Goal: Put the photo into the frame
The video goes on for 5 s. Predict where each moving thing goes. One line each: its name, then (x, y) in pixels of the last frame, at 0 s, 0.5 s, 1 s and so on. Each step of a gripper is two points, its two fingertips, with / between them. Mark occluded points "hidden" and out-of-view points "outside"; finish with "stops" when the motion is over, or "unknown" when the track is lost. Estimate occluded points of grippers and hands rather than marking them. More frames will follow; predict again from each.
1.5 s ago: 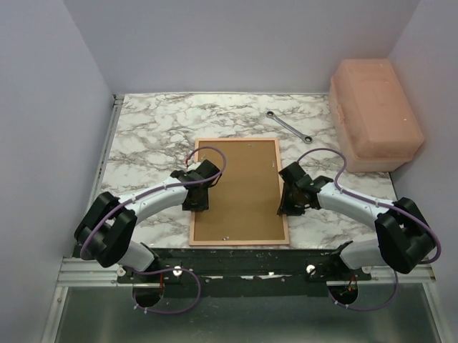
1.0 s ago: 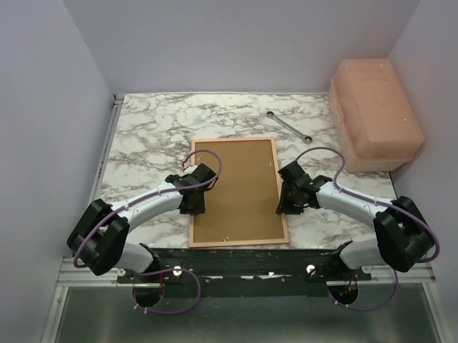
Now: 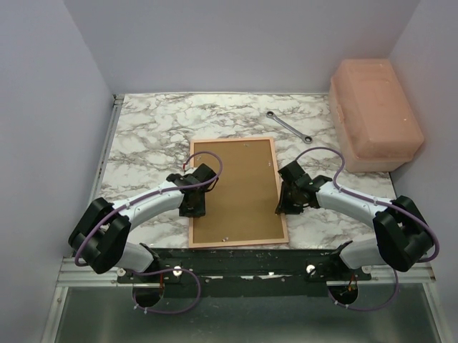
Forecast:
robot's left gripper: (190, 215)/(199, 215) (189, 213)/(199, 212) (187, 206)/(200, 204) (187, 200)/(195, 198) (183, 197)/(199, 193) (183, 199)/(198, 198) (185, 198)/(199, 198) (184, 200)/(198, 200) (183, 201)/(198, 201) (186, 202)/(198, 202) (186, 199)/(194, 199)

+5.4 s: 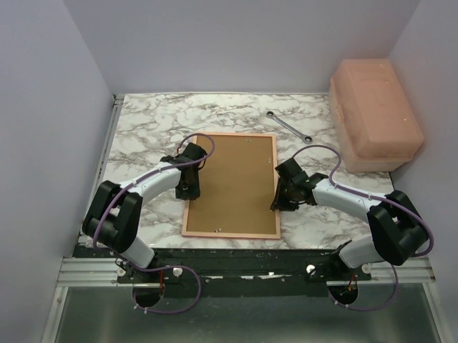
wooden picture frame with brown backing: (233, 183) (233, 183) (232, 182) (234, 182) (239, 187) (247, 201) (248, 202) (248, 202) (246, 199) (251, 209) (251, 213)
robot's left gripper: (186, 198)/(193, 197) (186, 198)/(191, 197) (185, 200)/(196, 196) (183, 201)/(198, 195) (198, 209)/(214, 205) (200, 224)/(217, 219) (191, 211)/(209, 205) (195, 210)/(212, 204) (197, 209)/(212, 204) (205, 222)/(218, 219) (199, 204)/(217, 199)
robot's right gripper: (274, 207)/(279, 209) (274, 207)/(279, 209) (273, 207)/(279, 208) (265, 195)/(284, 199) (268, 198)/(288, 202) (274, 208)/(297, 215) (276, 178)/(297, 185) (281, 173)/(293, 176) (289, 173)/(289, 173) (293, 180)/(293, 180) (281, 183)/(301, 190)

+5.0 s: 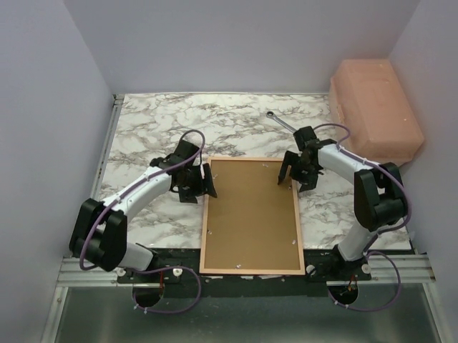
robot's left gripper: (198, 201)/(216, 196) (204, 173)/(219, 170) (205, 175)/(217, 173) (203, 175)/(218, 174) (209, 174)/(212, 174) (207, 176)/(215, 175) (207, 181)/(218, 179) (203, 176)/(213, 173) (207, 176)/(217, 173) (209, 175)/(212, 174) (205, 178)/(216, 175)

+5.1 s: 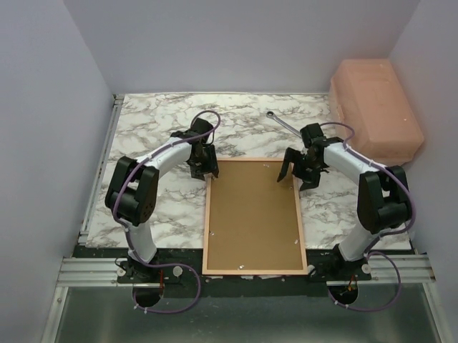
wooden picture frame with brown backing: (253, 213) (253, 213) (253, 213) (253, 213) (253, 213) (252, 211) (251, 208) (251, 209) (252, 207) (254, 199) (255, 195)
robot's left gripper: (205, 179)/(216, 176) (204, 205)/(215, 202) (208, 210)/(219, 208) (207, 210)/(219, 208) (208, 211)/(219, 208) (209, 211)/(220, 209) (206, 210)/(218, 208) (206, 212)/(218, 210) (206, 212)/(219, 211) (221, 225)/(232, 222) (234, 219)/(245, 216)
robot's right gripper: (279, 180)/(300, 189) (280, 193)/(302, 202) (285, 183)/(300, 188) (290, 186)/(297, 189) (296, 187)/(297, 187) (295, 185)/(296, 185) (286, 176)/(288, 177) (271, 161)/(289, 166) (274, 186)/(292, 193) (259, 142)/(275, 151) (257, 147)/(276, 154)

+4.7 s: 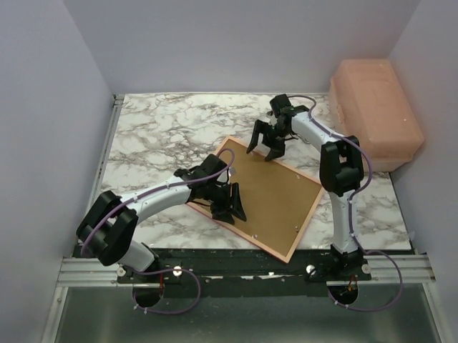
wooden picture frame with brown backing: (255, 196) (254, 195) (254, 194) (253, 194) (253, 191) (251, 195) (244, 196) (241, 196) stops
robot's left gripper: (235, 222)/(246, 218) (224, 201)/(236, 194) (186, 168)/(201, 160) (185, 184)/(200, 177) (188, 199)/(203, 194) (188, 222)/(205, 217) (183, 213)/(199, 205) (179, 214)/(194, 206) stops
robot's right gripper: (249, 152)/(267, 159) (281, 162)/(302, 170) (295, 203)/(316, 213) (289, 203)/(309, 214) (289, 189)/(310, 196) (287, 185)/(309, 191) (282, 188)/(304, 194) (279, 189)/(302, 193) (290, 204)/(311, 207) (291, 205)/(305, 207) (300, 205)/(300, 205)

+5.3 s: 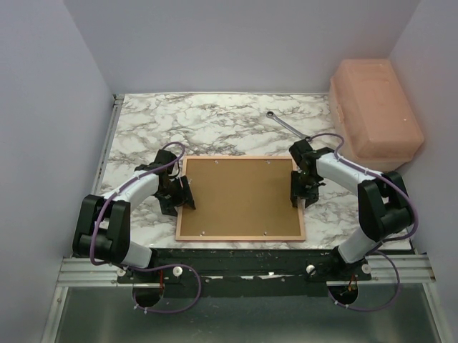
wooden picture frame with brown backing: (240, 196) (243, 197) (258, 204) stops
robot's left gripper: (179, 214)/(195, 207) (184, 215)/(199, 210) (198, 228)/(215, 225) (191, 207)/(208, 202) (190, 194)/(205, 190) (192, 191)/(204, 188) (196, 188)/(199, 188) (193, 188)/(203, 186) (197, 188)/(199, 187) stops
robot's right gripper: (294, 204)/(306, 206) (283, 201)/(303, 208) (297, 199)/(320, 209) (295, 196)/(318, 207) stops

